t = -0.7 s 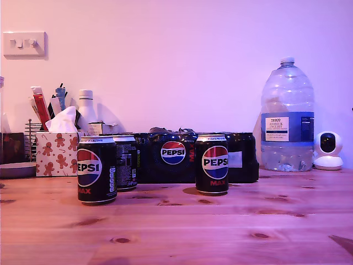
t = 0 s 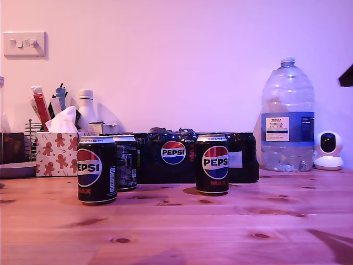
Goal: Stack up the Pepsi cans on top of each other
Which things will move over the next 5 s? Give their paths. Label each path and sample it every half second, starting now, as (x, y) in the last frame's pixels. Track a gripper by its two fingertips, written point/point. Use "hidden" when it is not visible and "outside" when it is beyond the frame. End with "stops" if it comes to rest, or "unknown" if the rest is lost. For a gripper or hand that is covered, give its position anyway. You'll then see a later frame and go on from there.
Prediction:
Pepsi Max can: (212, 165) (212, 165) (212, 165) (212, 165) (212, 165) (212, 165) (210, 165) (207, 165) (200, 165) (193, 166) (188, 166)
left gripper: outside (24, 66)/(24, 64) (25, 71)/(25, 68) (26, 78)/(26, 76) (26, 83)/(27, 80) (26, 86)/(26, 83) (25, 88)/(26, 85) (24, 91)/(25, 88) (35, 119)/(35, 115) (46, 146)/(44, 142) (58, 165)/(53, 161)
right gripper: (340, 84)/(339, 81) (295, 71)/(295, 68) (264, 86)/(263, 83) (243, 121)/(241, 117) (219, 140)/(224, 137) (205, 153)/(215, 149) (197, 162)/(209, 157) (191, 166)/(205, 160) (184, 166)/(198, 161) (177, 167)/(191, 162) (172, 168)/(186, 162)

